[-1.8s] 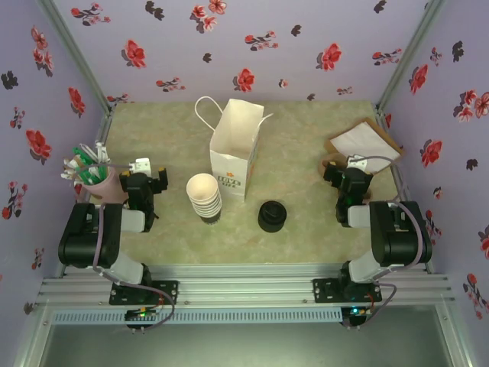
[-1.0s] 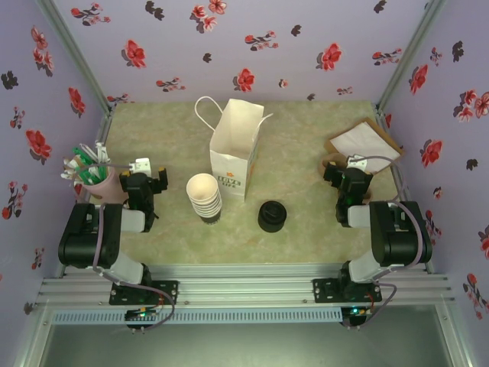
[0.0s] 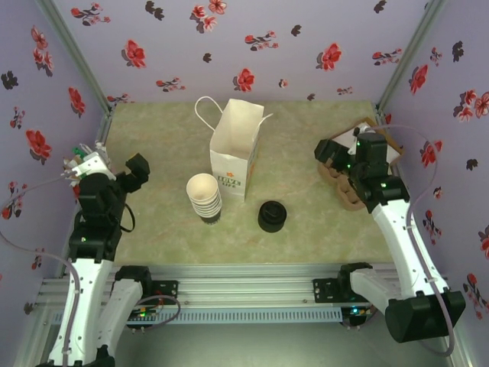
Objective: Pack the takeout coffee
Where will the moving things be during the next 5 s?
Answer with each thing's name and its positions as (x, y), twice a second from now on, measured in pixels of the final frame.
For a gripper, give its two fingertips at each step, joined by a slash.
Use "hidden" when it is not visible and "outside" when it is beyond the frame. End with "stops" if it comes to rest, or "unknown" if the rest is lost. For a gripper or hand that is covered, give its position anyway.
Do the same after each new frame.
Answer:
white paper cup: (203, 192) (203, 192) (203, 192) (203, 192) (203, 192) (203, 192) (202, 193) (202, 193) (202, 192) (201, 190) (209, 184)
robot's left gripper: (110, 170)/(136, 155) (139, 199)/(158, 183) (169, 217)/(180, 204) (175, 217)/(185, 206) (177, 217)/(186, 206) (178, 215)/(187, 205) (179, 212)/(188, 202) (181, 210)/(188, 201) stops
robot's right gripper: (322, 146)/(347, 158) (260, 167)/(279, 168) (208, 173)/(221, 170) (214, 181)/(222, 178) (214, 182)/(219, 180) (215, 183)/(216, 183) (213, 183)/(213, 183) (214, 183)/(215, 183) (214, 184)/(214, 184) (214, 181)/(214, 181) (218, 171)/(219, 171)

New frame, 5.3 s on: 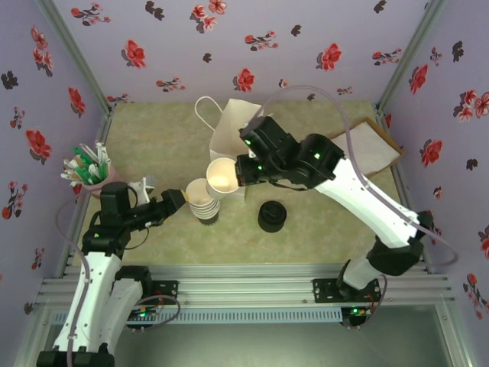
white paper bag: (235, 150) (235, 150) (235, 150) (235, 150) (235, 150) (235, 150) (236, 138) (236, 134) (235, 130) stops
white paper cup: (222, 178) (233, 214) (234, 226) stops
robot's left gripper: (177, 207)/(188, 197) (162, 200)/(179, 190) (160, 199)/(178, 189) (161, 196)/(179, 186) (165, 182)/(186, 174) (171, 179)/(190, 169) (174, 179)/(193, 169) (180, 181)/(200, 173) (196, 181)/(220, 182) (213, 188)/(238, 194) (213, 188)/(238, 194)
robot's right gripper: (240, 171)/(240, 171) (252, 211)/(252, 211) (247, 217)/(247, 217) (247, 216)/(256, 214) (261, 200)/(280, 199) (244, 181)/(264, 178) (252, 164)/(272, 162) (250, 152)/(271, 150) (264, 177)/(292, 176) (270, 201)/(295, 200) (262, 212)/(285, 208)

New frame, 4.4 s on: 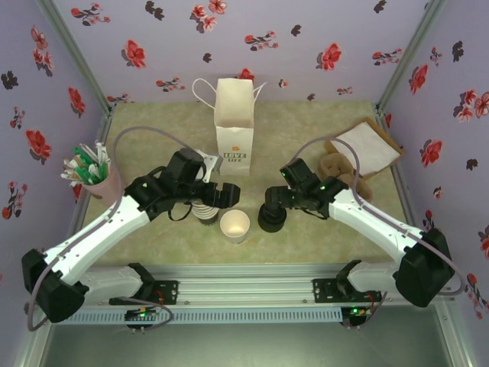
black cup lid: (273, 213) (273, 213) (273, 213) (273, 213) (273, 213) (273, 213) (274, 213) (277, 213) (281, 213) (287, 213) (302, 213)
stack of black lids: (272, 217) (272, 217) (272, 217) (272, 217) (272, 217) (272, 217) (273, 216) (276, 217) (280, 217) (286, 217) (301, 217)
robot's left gripper: (213, 187)/(238, 193) (213, 188)/(238, 194) (213, 187)/(237, 193) (212, 184)/(237, 191) (213, 185)/(237, 192) (213, 185)/(238, 192) (213, 185)/(238, 192) (217, 186)/(236, 192) (238, 187)/(246, 190) (241, 187)/(250, 190) (271, 195)/(280, 199)
robot's right gripper: (272, 199)/(299, 198) (262, 212)/(285, 208) (263, 213)/(285, 209) (264, 213)/(286, 210) (265, 213)/(286, 210) (266, 213)/(284, 211) (267, 212)/(284, 210) (269, 211)/(286, 209) (272, 211)/(289, 211) (280, 211)/(297, 211) (298, 211)/(315, 215)

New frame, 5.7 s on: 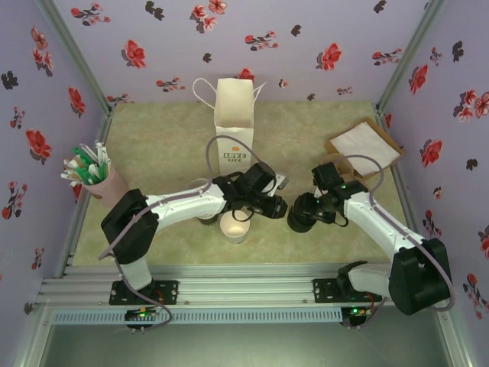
black cup lid: (303, 213) (303, 213) (306, 211) (302, 206) (286, 204) (252, 211) (237, 217) (236, 221) (236, 223) stops
robot's left gripper: (281, 210)/(285, 211) (280, 215)/(285, 216) (281, 215)/(286, 217) (274, 197)/(288, 202) (225, 171)/(248, 178) (187, 173)/(212, 176) (180, 175)/(205, 177) (180, 176)/(205, 178) (178, 176)/(203, 178) stops
robot's right gripper: (298, 211)/(315, 216) (298, 211)/(314, 217) (299, 211)/(315, 217) (305, 204)/(321, 210) (281, 204)/(298, 204) (243, 213)/(260, 208) (232, 221)/(249, 213) (229, 226)/(246, 217) stops

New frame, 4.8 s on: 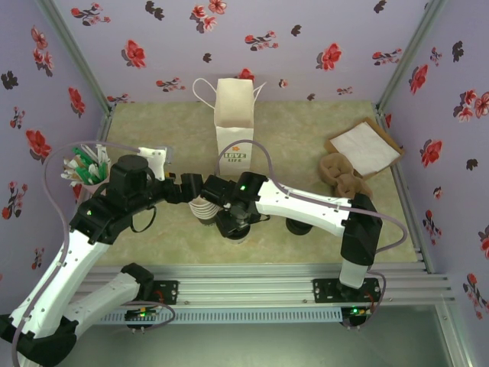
white paper cup: (235, 227) (235, 227) (235, 227) (235, 227) (236, 227) (242, 226) (246, 226) (250, 225) stops
black cup lid: (235, 225) (235, 226) (235, 226) (235, 226) (237, 226) (242, 225) (246, 224) (250, 224) stops
robot's right gripper: (228, 229)/(245, 220) (227, 229)/(244, 220) (228, 230)/(244, 221) (227, 231)/(244, 222) (228, 230)/(245, 221) (240, 228)/(257, 219) (244, 223)/(262, 215) stops

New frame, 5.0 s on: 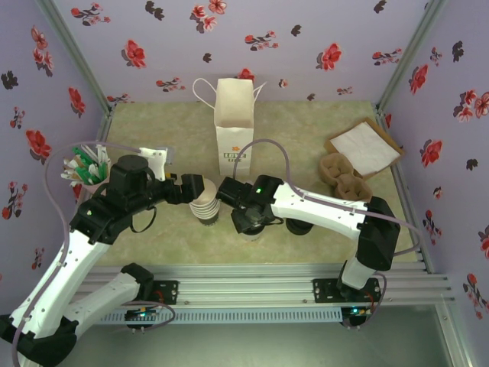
white paper cup: (251, 225) (251, 225) (251, 225) (252, 222) (262, 216) stops
black cup lid: (251, 221) (251, 221) (251, 221) (253, 220) (262, 213) stops
robot's left gripper: (177, 176)/(202, 178) (177, 176)/(203, 178) (178, 176)/(203, 178) (179, 177)/(205, 179) (181, 177)/(206, 178) (187, 176)/(211, 177) (222, 179)/(234, 182) (254, 201)/(256, 203) (260, 213)/(262, 214) stops
robot's right gripper: (244, 223)/(262, 217) (244, 223)/(262, 217) (244, 223)/(262, 217) (246, 222)/(264, 215) (255, 217)/(274, 206) (257, 216)/(280, 202) (284, 211)/(293, 210) (288, 213)/(288, 213) (281, 210)/(281, 210) stops

